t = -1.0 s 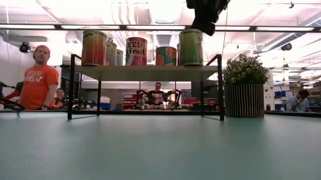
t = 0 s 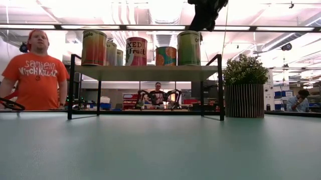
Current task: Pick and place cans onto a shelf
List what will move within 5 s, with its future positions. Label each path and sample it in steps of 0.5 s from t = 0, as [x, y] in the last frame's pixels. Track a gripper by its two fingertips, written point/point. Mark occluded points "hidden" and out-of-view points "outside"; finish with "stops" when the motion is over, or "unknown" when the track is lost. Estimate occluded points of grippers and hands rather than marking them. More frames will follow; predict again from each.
robot's left gripper: outside outside outside outside outside outside outside [69, 3]/[69, 3] [69, 22]/[69, 22] [71, 29]/[71, 29] [71, 30]/[71, 30]
robot's right gripper: [188, 32]/[188, 32] [183, 16]/[183, 16] outside outside outside outside [253, 2]/[253, 2] [260, 8]/[260, 8] [257, 27]/[257, 27] [252, 44]/[252, 44] [251, 46]/[251, 46]

